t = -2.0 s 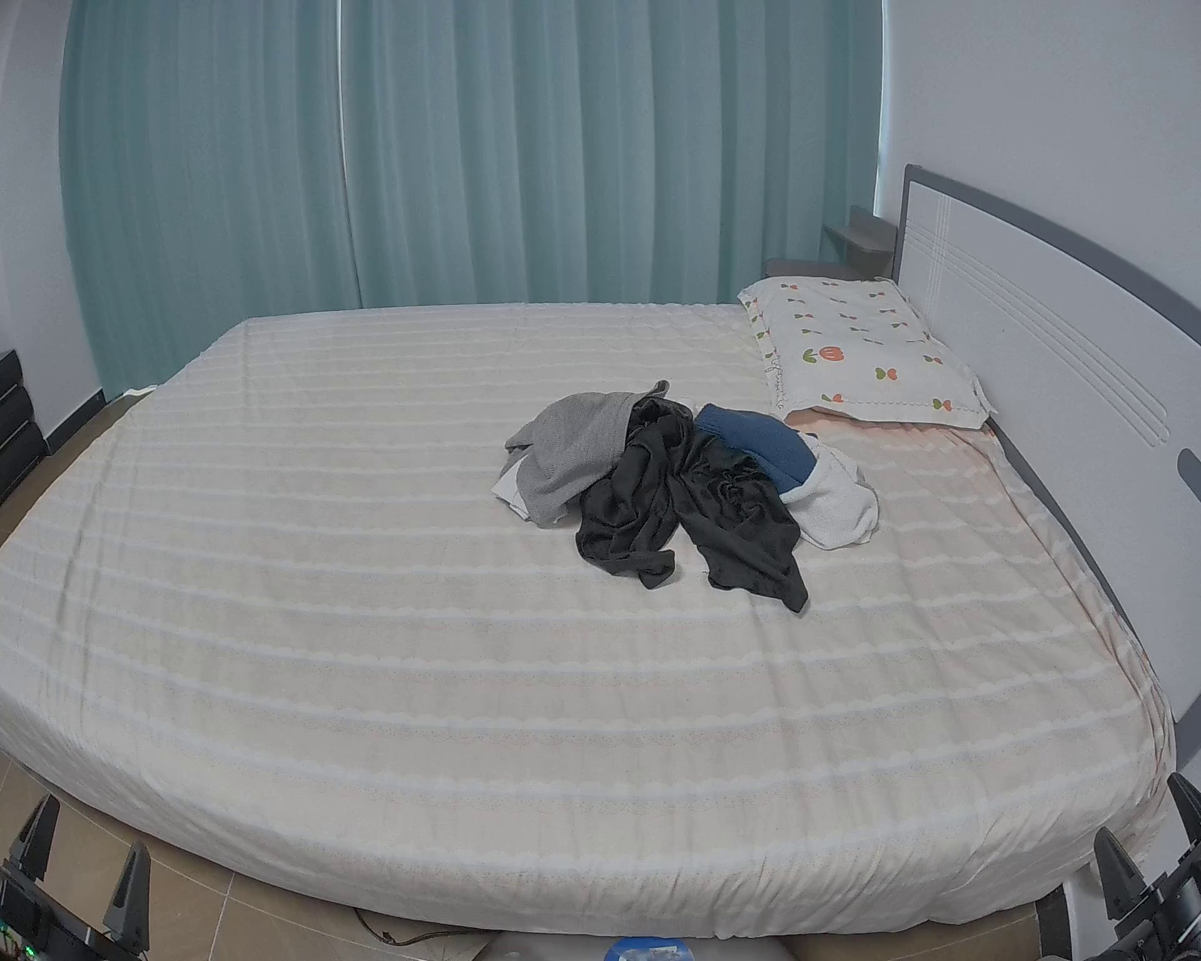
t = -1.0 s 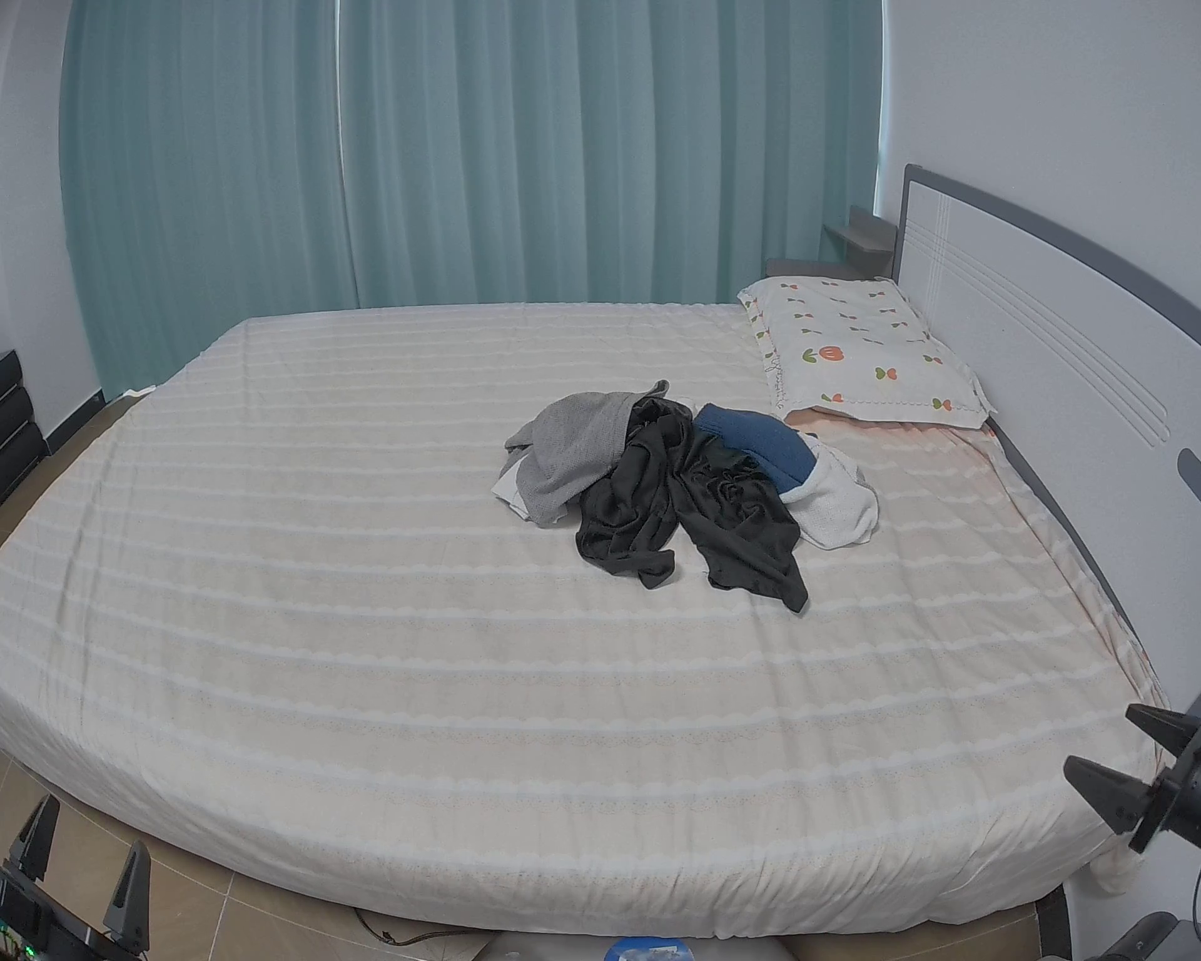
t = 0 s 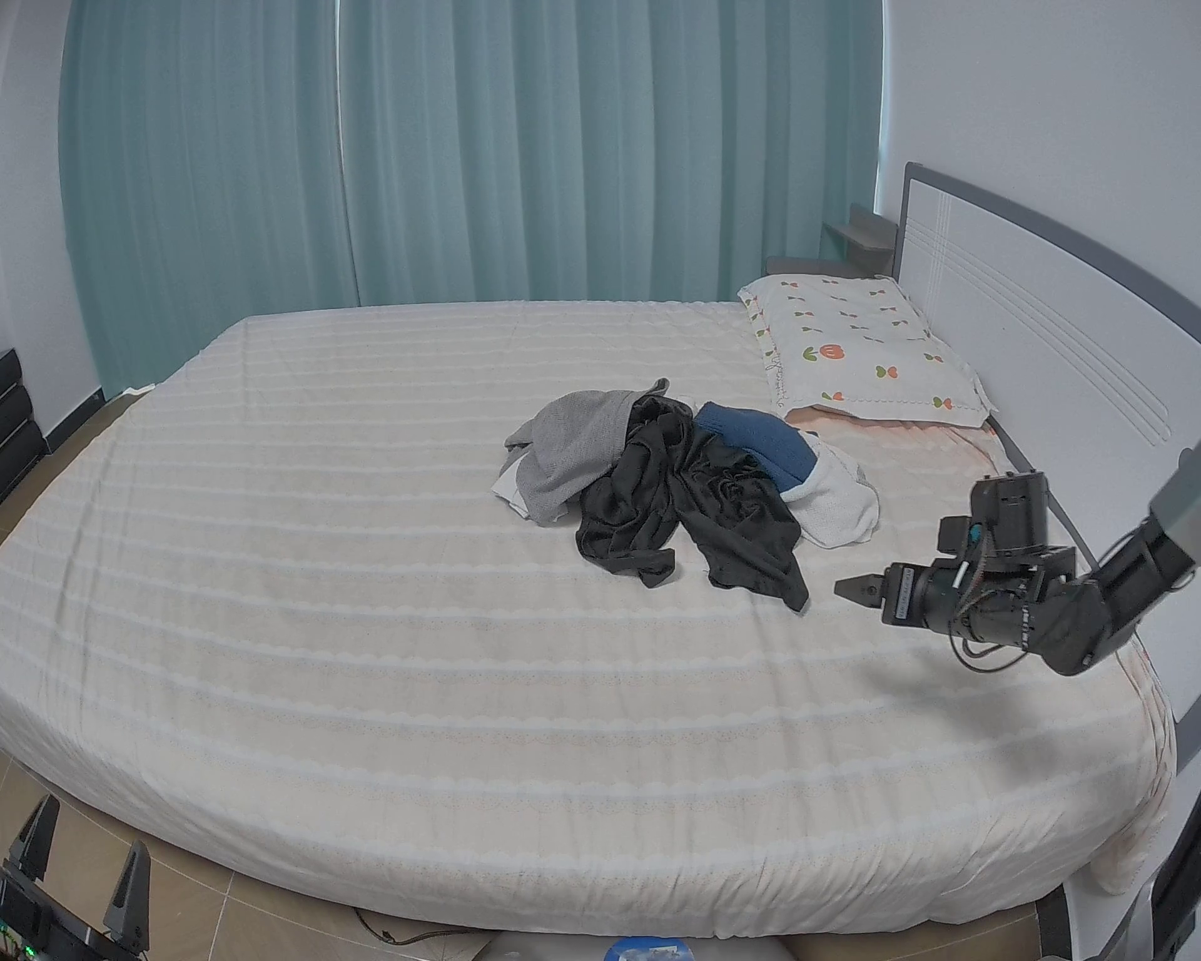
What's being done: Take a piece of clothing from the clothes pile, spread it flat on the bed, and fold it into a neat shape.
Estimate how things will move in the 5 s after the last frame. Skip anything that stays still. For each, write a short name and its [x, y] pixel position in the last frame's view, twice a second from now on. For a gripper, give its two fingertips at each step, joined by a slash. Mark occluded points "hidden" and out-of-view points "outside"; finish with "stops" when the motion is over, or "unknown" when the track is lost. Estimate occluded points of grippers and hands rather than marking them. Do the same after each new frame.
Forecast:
black T-shirt: [687, 503] [687, 503] [687, 503] [686, 502] [688, 507] [706, 519] [728, 514] [754, 484] [758, 478] [761, 470] [763, 463]
robot's left gripper: [57, 800]/[141, 844] [58, 800]/[141, 844] [58, 800]/[140, 844] [58, 801]/[141, 844] [57, 800]/[141, 844] [18, 759]/[92, 810] [52, 652]/[124, 706] [265, 624]/[354, 645] [484, 639]/[590, 644] [564, 667]/[661, 660] [582, 684]/[673, 675]
robot's right gripper: [832, 575]/[903, 586] [769, 562]/[837, 575] [749, 560]/[813, 573] [774, 565]/[778, 566] [774, 589]/[777, 591] [801, 508]/[804, 512] [817, 398]/[820, 403] [841, 299]/[844, 305] [841, 263]/[843, 269] [830, 235]/[832, 242] [815, 202]/[816, 210]

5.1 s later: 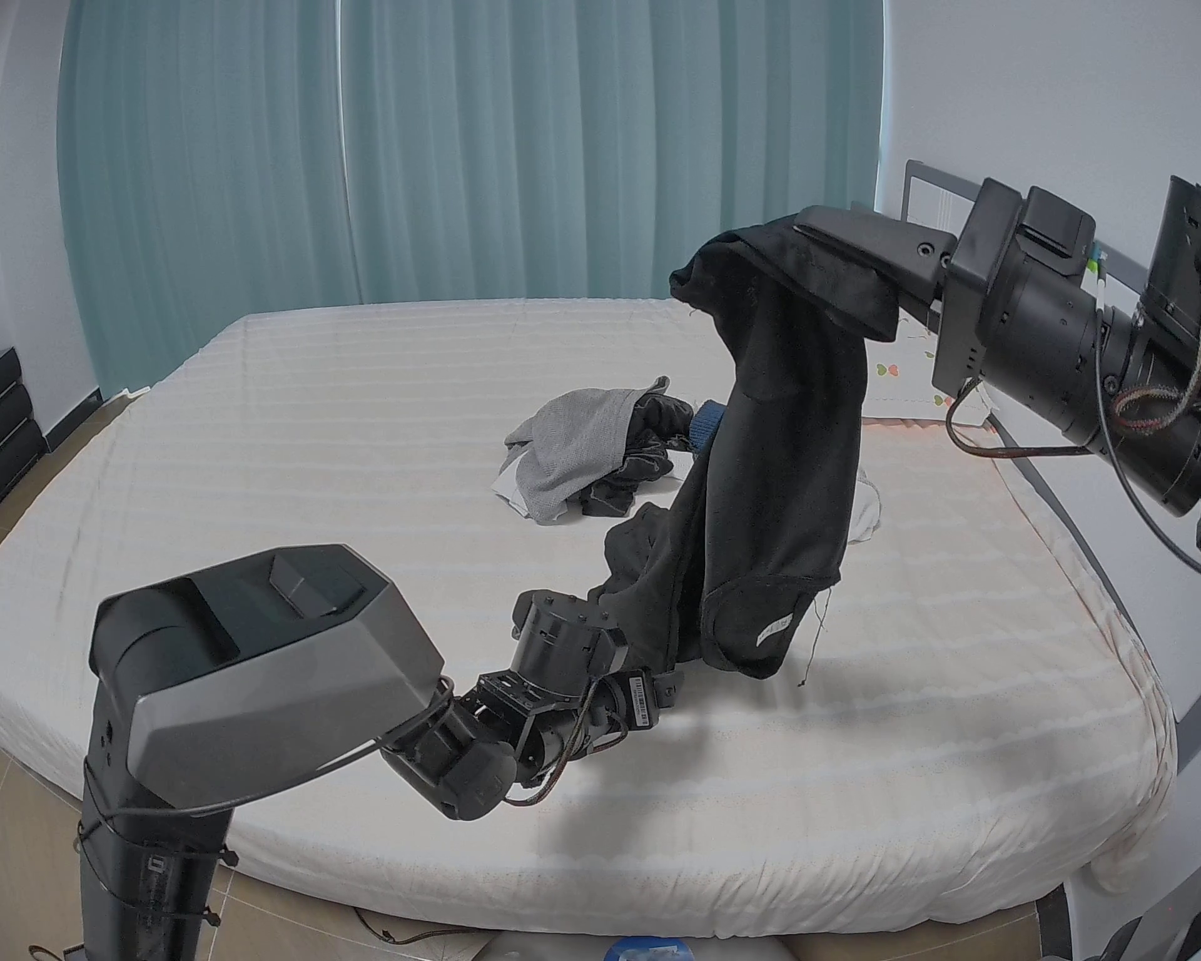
black T-shirt: [764, 462] [784, 471] [766, 547] [711, 588] [657, 625] [653, 645] [651, 634] [653, 634] [668, 630] [683, 625] [691, 624]
robot's left gripper: [586, 684]/[676, 674] [599, 676]/[638, 667] [546, 628]/[552, 625] [458, 502]/[463, 497] [446, 559]/[451, 554] [452, 574]/[457, 569] [454, 574]/[460, 569] [444, 562]/[449, 557] [427, 545]/[432, 540] stops
robot's right gripper: [819, 191]/[821, 199] [857, 188]/[859, 197] [826, 330]/[828, 336] [846, 285]/[848, 290] [808, 474]/[811, 478] [798, 499]/[802, 502] [796, 503]/[799, 507] [790, 509]/[794, 513] [790, 508]/[794, 511] [796, 496]/[800, 499] [802, 481]/[806, 485]

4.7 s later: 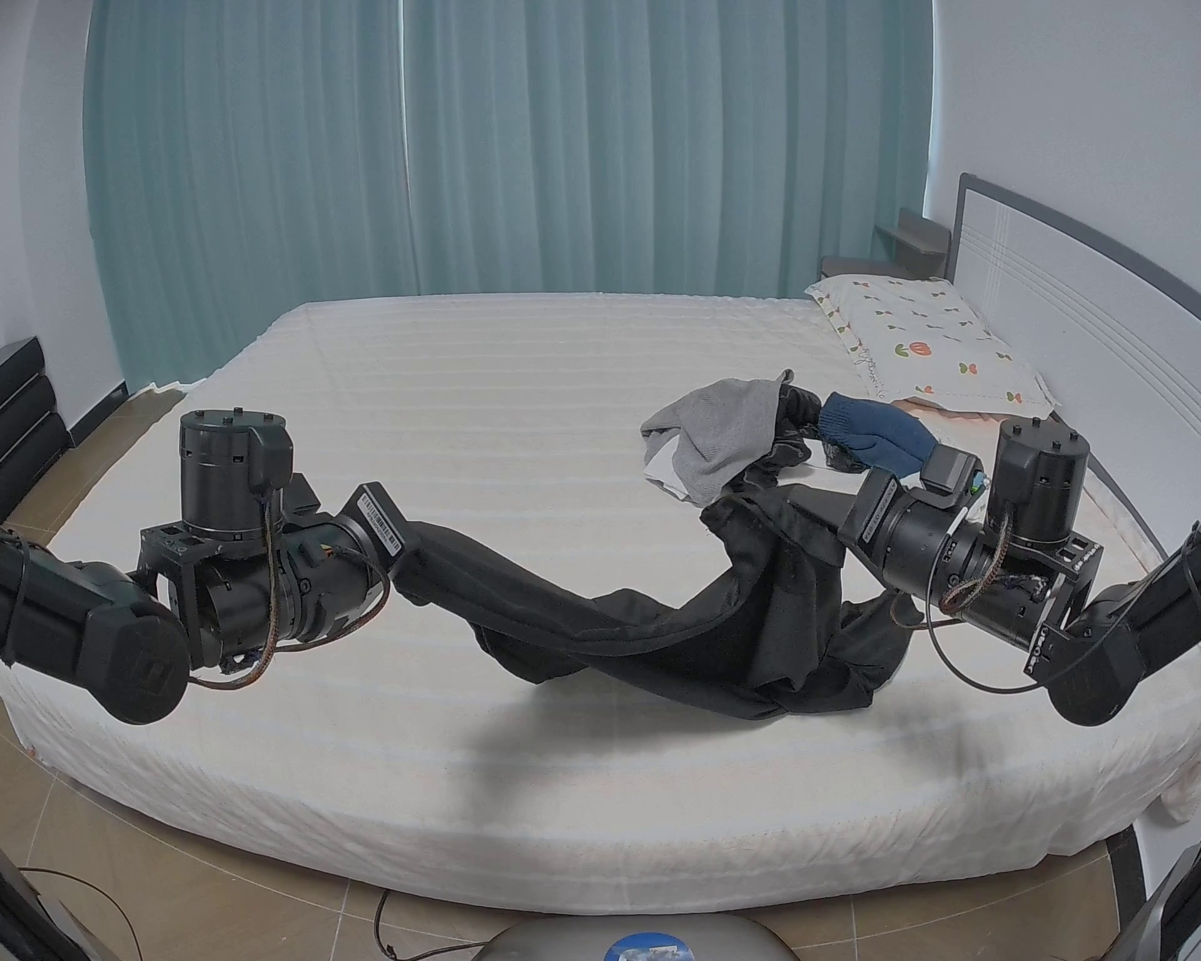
black T-shirt: [689, 623] [693, 625] [697, 626] [698, 632] [698, 642] [692, 646] [680, 628] [657, 516] [728, 479] [702, 572] [676, 666]
robot's left gripper: [425, 543]/[430, 537] [425, 544]/[430, 539] [423, 541]/[428, 536] [422, 545]/[427, 539] [421, 562]/[426, 557] [412, 605]/[418, 600] [387, 594]/[392, 589] [353, 401]/[358, 392] [410, 347]/[416, 340] [450, 424]/[455, 418] [487, 486]/[491, 481]
robot's right gripper: [802, 480]/[805, 484] [805, 479]/[809, 482] [806, 479]/[809, 483] [802, 481]/[805, 485] [817, 499]/[821, 503] [861, 541]/[865, 544] [938, 484]/[940, 488] [1051, 142]/[1053, 150] [934, 126]/[937, 132] [837, 237]/[841, 242] [776, 346]/[780, 349]

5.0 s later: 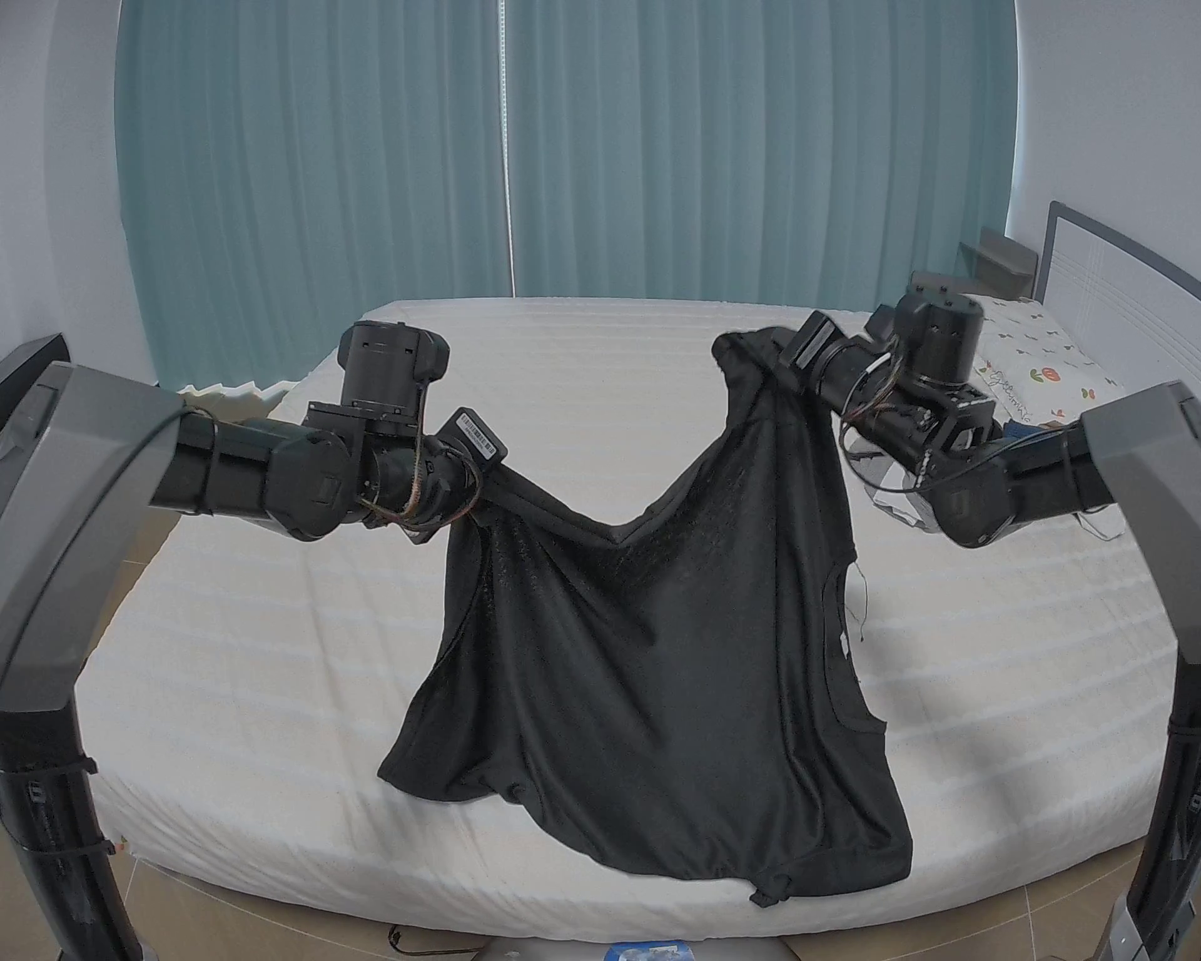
black T-shirt: [676, 666] [665, 691] [657, 712] [654, 716] [651, 719] [650, 717] stops
robot's left gripper: [487, 486]/[491, 481] [475, 563]/[514, 515] [422, 598]/[474, 532] [401, 638]/[458, 578] [407, 608]/[450, 539] [429, 596]/[434, 588] [408, 517]/[410, 513] [411, 536]/[434, 488] [383, 579]/[418, 508] [389, 631]/[425, 556] [384, 655]/[414, 574]
robot's right gripper: [776, 346]/[780, 349] [738, 447]/[778, 476] [795, 517]/[848, 561] [804, 568]/[848, 627] [808, 579]/[847, 641] [810, 585]/[849, 646] [805, 581]/[844, 642] [774, 561]/[816, 620] [766, 562]/[811, 616] [771, 566]/[787, 585] [778, 553]/[780, 555]

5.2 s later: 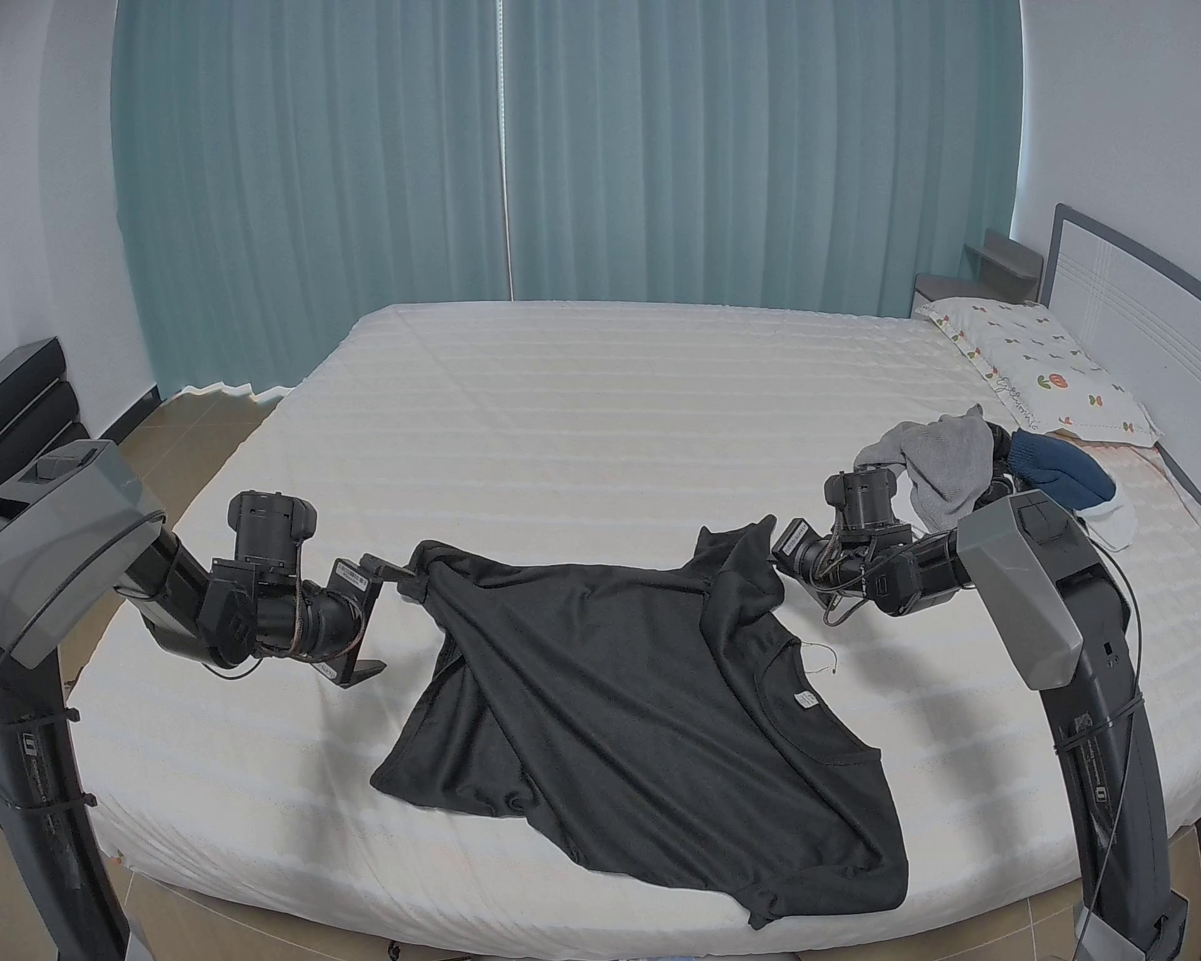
black T-shirt: [646, 710] [646, 710] [646, 710] [651, 707] [655, 706] [655, 702] [653, 681] [651, 659] [651, 655] [651, 655] [642, 659]
robot's left gripper: [385, 666]/[414, 584] [388, 676]/[417, 595] [387, 678]/[417, 596] [387, 677]/[417, 595] [387, 679]/[416, 597] [381, 691]/[410, 608] [379, 728]/[413, 645] [374, 743]/[429, 679] [410, 707]/[428, 688] [389, 718]/[393, 714] [357, 742]/[361, 739]
robot's right gripper: [774, 551]/[786, 565] [750, 554]/[779, 582] [774, 517]/[776, 519] [802, 475]/[808, 479] [786, 496]/[835, 530] [818, 546]/[864, 594] [849, 616]/[884, 676] [855, 628]/[891, 689] [852, 634]/[890, 691] [856, 672]/[905, 714] [850, 697]/[886, 727]

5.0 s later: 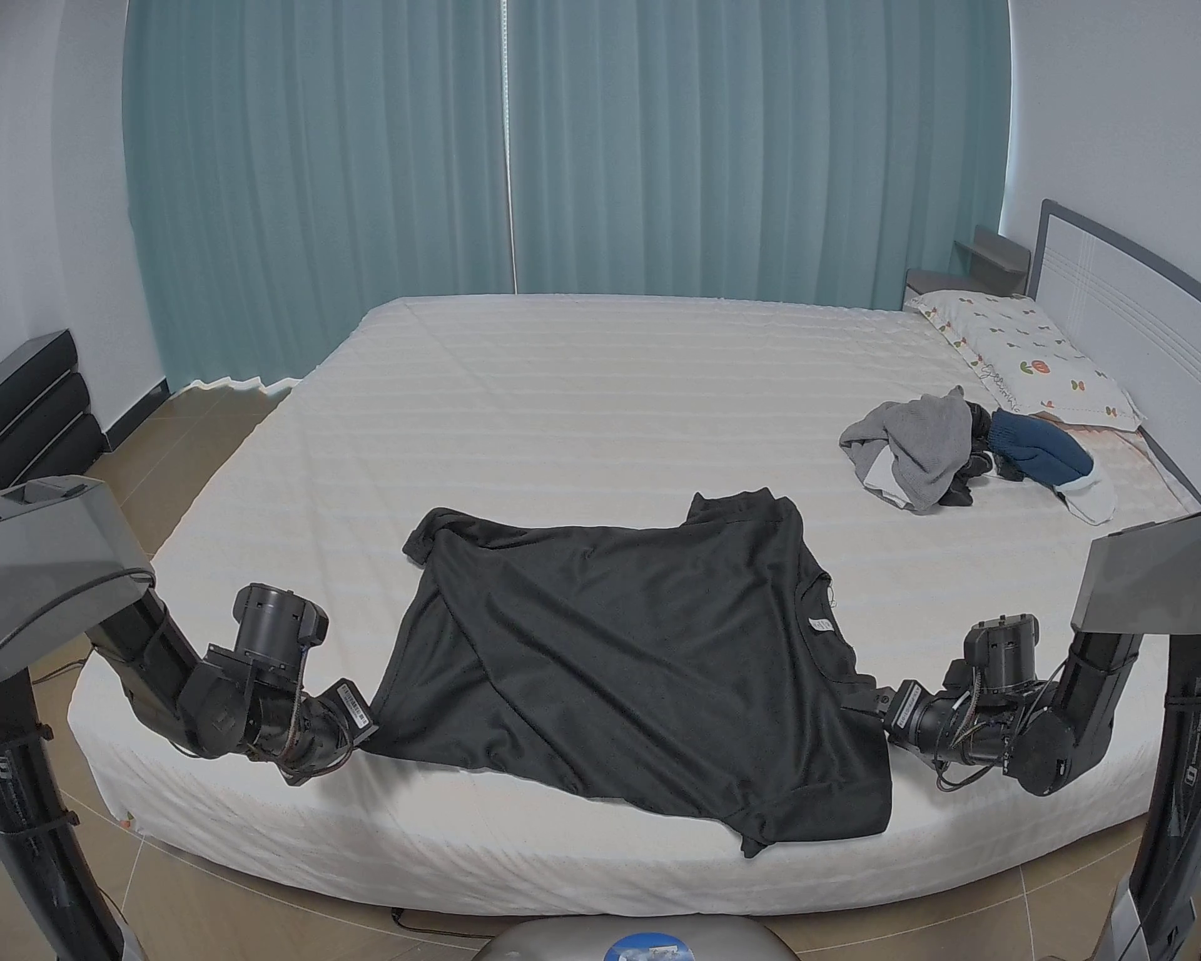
black T-shirt: [642, 659] [638, 657] [630, 646] [624, 639] [621, 636] [620, 636] [619, 636] [624, 648] [630, 662] [631, 676] [627, 690]
robot's left gripper: [357, 742]/[361, 739] [342, 730]/[346, 727] [340, 730]/[344, 727] [342, 735]/[346, 733] [343, 739]/[346, 736] [340, 742]/[344, 740] [339, 743]/[344, 741] [339, 747]/[343, 744] [326, 781]/[330, 779] [317, 806]/[322, 805] [284, 812]/[361, 793]
robot's right gripper: [850, 697]/[886, 727] [874, 658]/[876, 660] [849, 578]/[852, 580] [812, 550]/[825, 562] [828, 575]/[874, 620] [840, 660]/[886, 712] [803, 684]/[857, 731] [831, 708]/[834, 711] [890, 746]/[893, 749] [916, 824]/[920, 826] [873, 792]/[937, 814]

